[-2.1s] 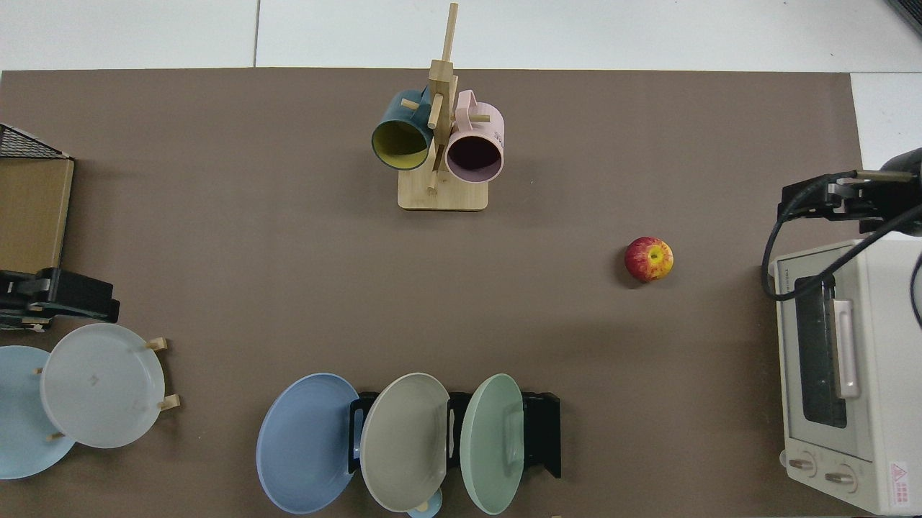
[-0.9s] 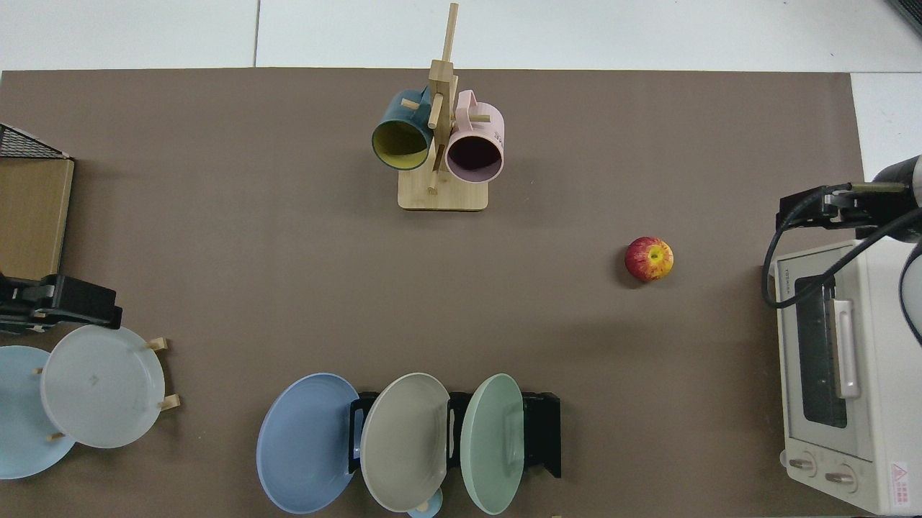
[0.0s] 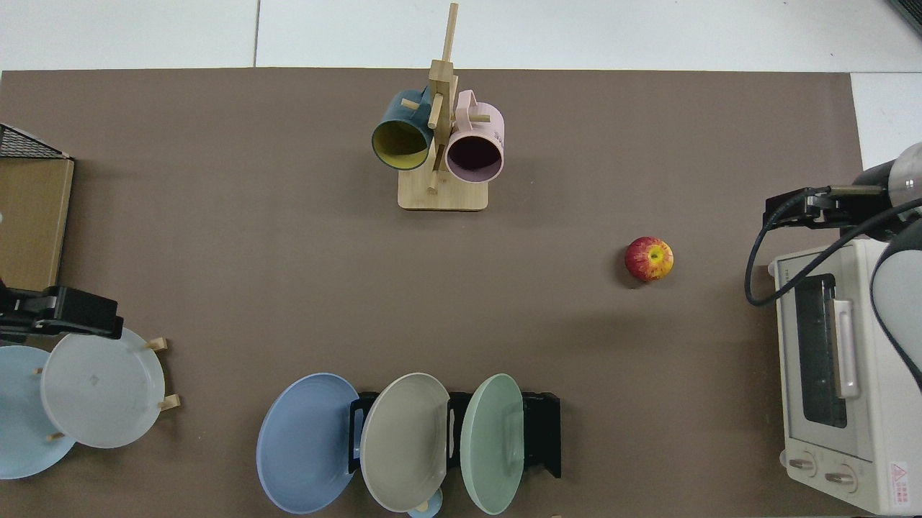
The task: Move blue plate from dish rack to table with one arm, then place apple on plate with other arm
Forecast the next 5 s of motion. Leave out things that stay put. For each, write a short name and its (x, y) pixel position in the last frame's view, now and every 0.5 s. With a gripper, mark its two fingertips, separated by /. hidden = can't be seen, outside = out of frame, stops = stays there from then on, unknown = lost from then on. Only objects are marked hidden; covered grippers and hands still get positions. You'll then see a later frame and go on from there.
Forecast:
blue plate: (308, 442) (308, 442) (308, 442) (308, 442) (308, 442) (308, 442) (306, 439) (298, 422) (297, 371) (314, 287) (364, 250)
red apple: (648, 259) (648, 259) (648, 259) (648, 259) hidden hidden hidden hidden (673, 236) (690, 234) (694, 233)
robot's left gripper: (114, 330)/(24, 335) (124, 353)/(37, 358) (213, 405)/(136, 408) (270, 428)/(203, 432) (281, 437)/(237, 438) (265, 439)/(257, 439) (257, 443)/(251, 443) (240, 437)/(234, 438) (212, 370)/(207, 371) (233, 293)/(229, 294) (317, 251)/(314, 252)
robot's right gripper: (843, 230)/(770, 223) (829, 229)/(759, 223) (745, 226)/(683, 226) (692, 232)/(638, 233) (664, 249)/(615, 253) (666, 252)/(617, 257) (660, 257)/(620, 261) (668, 242)/(627, 245) (698, 227)/(651, 228) (715, 224)/(663, 223) (714, 225)/(662, 223)

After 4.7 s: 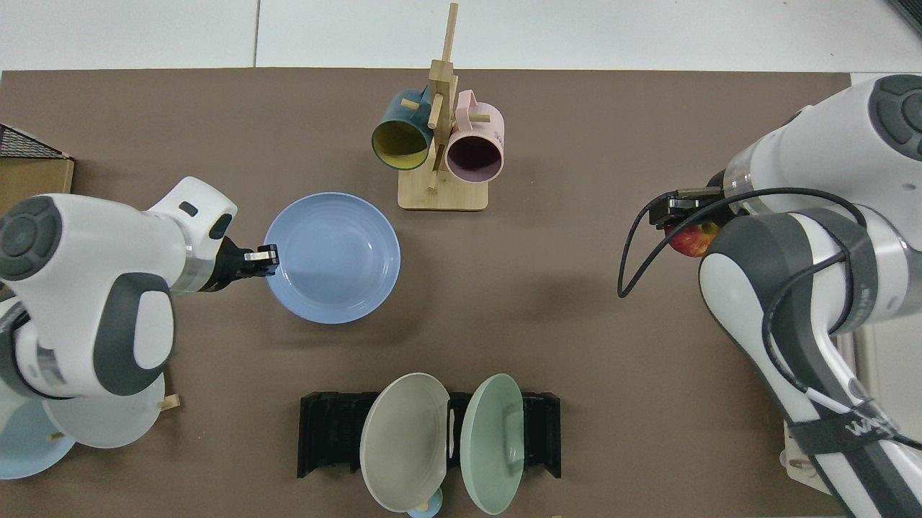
blue plate: (333, 258) (391, 244) (409, 267) (417, 277) (421, 283) stops
red apple: (694, 233) (692, 233) (678, 237) (651, 243) (617, 254) (570, 270) (515, 279) (457, 276) (426, 279) (426, 286) (427, 294)
robot's left gripper: (269, 270)/(265, 271) (338, 255)/(335, 256) (359, 278)/(356, 278) (365, 287)/(363, 288) (377, 290)/(360, 293) (374, 282)/(325, 291) (225, 294)/(151, 295) (130, 269)/(43, 269) (134, 276)/(49, 273) stops
robot's right gripper: (714, 224)/(662, 223) (713, 225)/(661, 224) (700, 228)/(648, 226) (676, 234)/(625, 232) (644, 245)/(592, 241) (600, 263)/(548, 258) (542, 274)/(490, 267) (477, 272)/(431, 262) (450, 274)/(407, 264) (449, 286)/(407, 275) (452, 293)/(411, 282)

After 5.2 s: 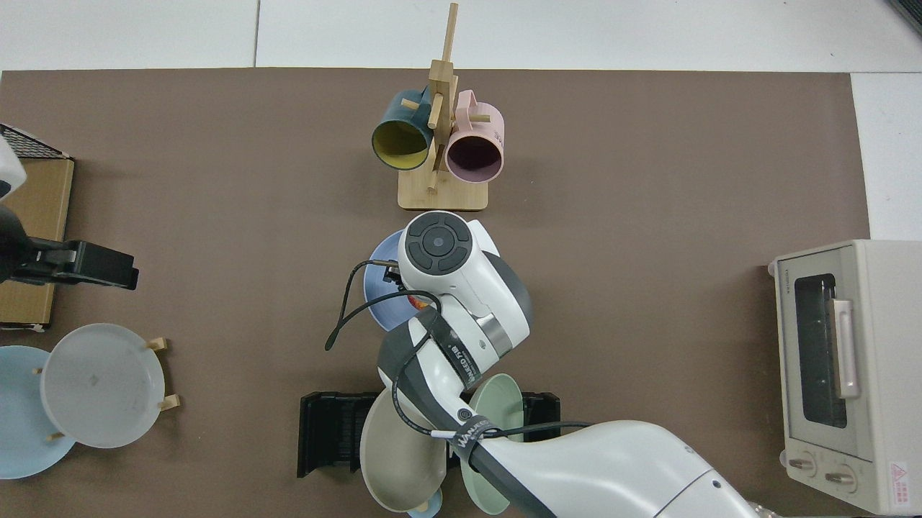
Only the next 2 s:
robot's right gripper: (456, 296)/(407, 283) (457, 283)/(405, 269) (536, 234)/(476, 217) (658, 196)/(595, 182) (781, 184)/(712, 183)

